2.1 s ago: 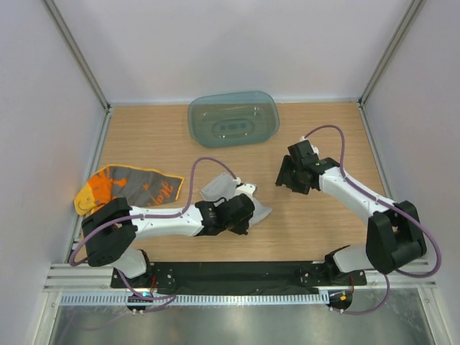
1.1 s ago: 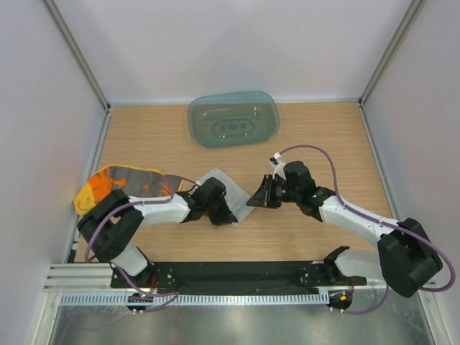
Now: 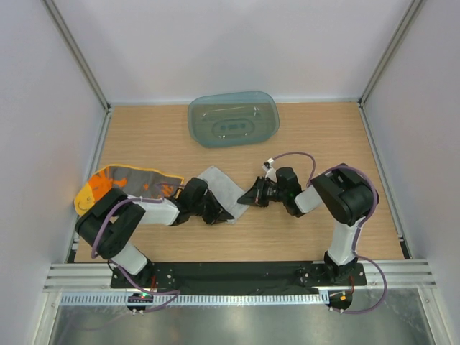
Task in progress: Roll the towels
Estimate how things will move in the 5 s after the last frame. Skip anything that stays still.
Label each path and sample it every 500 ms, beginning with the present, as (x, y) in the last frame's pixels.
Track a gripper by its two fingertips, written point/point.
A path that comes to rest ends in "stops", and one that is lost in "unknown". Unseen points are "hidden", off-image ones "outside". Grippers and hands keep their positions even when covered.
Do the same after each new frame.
small light grey towel: (223, 194) (224, 195) (224, 195) (224, 196) (224, 196) (229, 194) (230, 195) stops
robot's left gripper: (231, 218)/(231, 218) (231, 218)/(231, 218) (232, 218)/(232, 218) (234, 219)/(234, 218) (233, 219)/(234, 219) (220, 219)/(233, 216) (231, 217)/(244, 223) (245, 218)/(255, 226) (241, 221)/(250, 227) (245, 223)/(246, 224) (243, 220)/(245, 221)
robot's right gripper: (239, 200)/(239, 200) (248, 187)/(254, 190) (258, 195)/(267, 199) (242, 207)/(250, 209) (242, 205)/(244, 206) (248, 204)/(250, 205) (253, 207)/(254, 207) (253, 210)/(255, 210) (253, 210)/(255, 210) (255, 211)/(258, 211) (267, 201)/(280, 205)

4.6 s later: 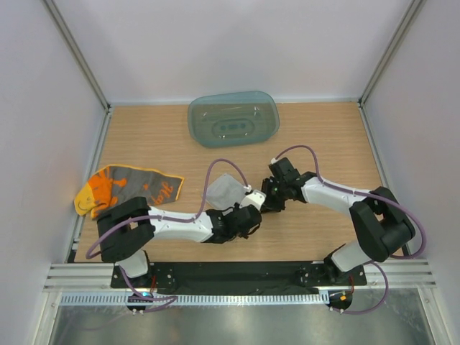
robot's left gripper: (245, 223)/(247, 224) (243, 218)/(245, 219) (241, 213)/(242, 213) (241, 214)/(242, 213) (240, 213)/(241, 212) (240, 212)/(241, 211) (240, 213)/(241, 212) (237, 217)/(239, 216) (238, 219)/(239, 218) (234, 218)/(239, 217) (227, 212)/(235, 215)
robot's right gripper: (256, 210)/(262, 211) (271, 198)/(284, 202) (267, 196)/(278, 200) (251, 200)/(260, 204) (245, 200)/(253, 204) (238, 199)/(242, 201) (239, 201)/(241, 202) (244, 207)/(246, 208) (248, 210)/(250, 210) (251, 211)/(253, 212) (251, 213)/(254, 214)

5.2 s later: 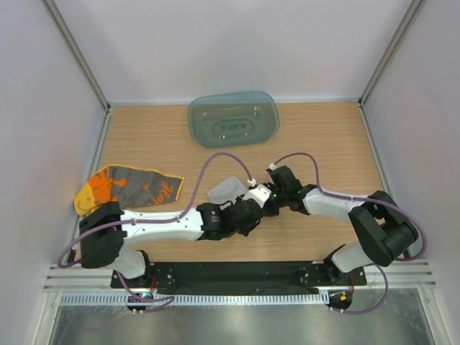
small light grey towel: (236, 199) (235, 199) (233, 199) (232, 198) (232, 198) (230, 198) (229, 202) (233, 211) (224, 206) (220, 204) (218, 203)
robot's left gripper: (244, 216)/(251, 222) (244, 221)/(250, 226) (237, 215)/(250, 226) (237, 217)/(249, 228) (237, 220)/(247, 231) (239, 219)/(244, 222) (244, 222)/(245, 223) (242, 228)/(243, 229) (237, 214)/(238, 214) (232, 216)/(233, 216) (233, 215)/(234, 214)
robot's right gripper: (249, 213)/(251, 214) (249, 212)/(251, 213) (248, 211)/(250, 212) (247, 211)/(249, 212) (247, 211)/(249, 212) (248, 210)/(250, 211) (250, 211)/(252, 212) (255, 186)/(267, 192) (270, 182)/(284, 188) (245, 198)/(256, 202) (234, 203)/(243, 206)

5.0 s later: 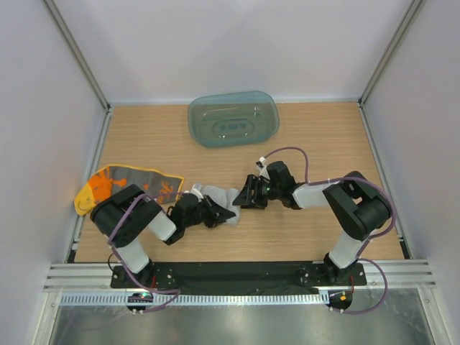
small light grey towel: (218, 203) (221, 203) (227, 204) (235, 206) (239, 208) (238, 208) (234, 207) (238, 208) (237, 210) (233, 207) (234, 207)
robot's left gripper: (234, 214)/(234, 214) (234, 215)/(235, 214) (239, 222)/(246, 221) (246, 223)/(255, 227) (248, 221)/(258, 228) (252, 224)/(257, 228) (242, 224)/(243, 225) (239, 223)/(241, 223) (238, 224)/(239, 225) (235, 220)/(236, 220) (239, 219)/(240, 219)
robot's right gripper: (234, 203)/(242, 206) (233, 204)/(236, 205) (244, 205)/(248, 206) (250, 207)/(254, 208) (253, 208)/(257, 209) (252, 210)/(256, 211) (249, 212)/(253, 212) (250, 205)/(260, 208) (269, 190)/(282, 195) (264, 196)/(276, 202) (245, 206)/(255, 211)

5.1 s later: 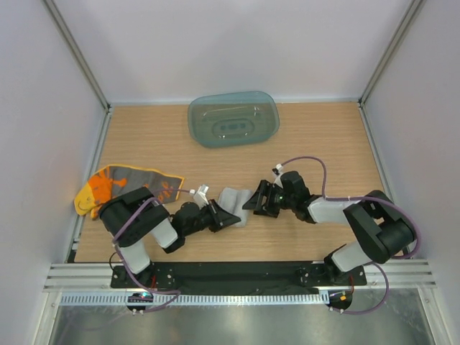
robot's left gripper: (239, 219)/(239, 218) (238, 219)/(239, 219) (235, 218)/(239, 217) (228, 216)/(237, 217) (238, 217)/(248, 222) (242, 217)/(253, 223) (241, 220)/(248, 224) (242, 221)/(245, 223) (236, 221)/(239, 223) (227, 213)/(229, 213) (231, 212)/(232, 211)
robot's right gripper: (244, 206)/(254, 211) (242, 207)/(246, 209) (245, 207)/(248, 208) (247, 206)/(251, 207) (245, 207)/(249, 208) (245, 209)/(249, 210) (246, 211)/(249, 212) (245, 210)/(256, 211) (261, 187)/(274, 192) (254, 193)/(264, 197) (236, 199)/(244, 203)

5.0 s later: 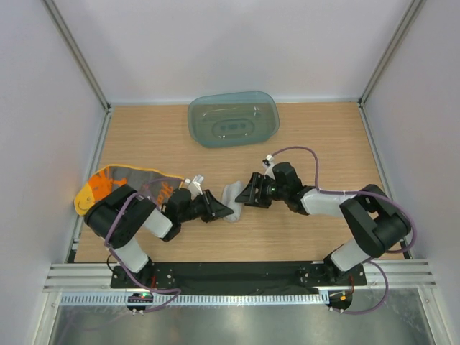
robot's left gripper: (231, 212)/(233, 211) (229, 211)/(230, 210) (228, 212)/(230, 210) (225, 211)/(232, 209) (224, 212)/(239, 216) (230, 212)/(243, 217) (231, 215)/(236, 217) stops
robot's right gripper: (236, 199)/(245, 203) (230, 198)/(239, 202) (229, 200)/(232, 201) (234, 203)/(238, 204) (233, 203)/(237, 204) (233, 205)/(237, 206) (232, 205)/(237, 206) (234, 201)/(245, 206) (245, 180)/(262, 186) (236, 203)/(253, 208) (233, 208)/(236, 208)

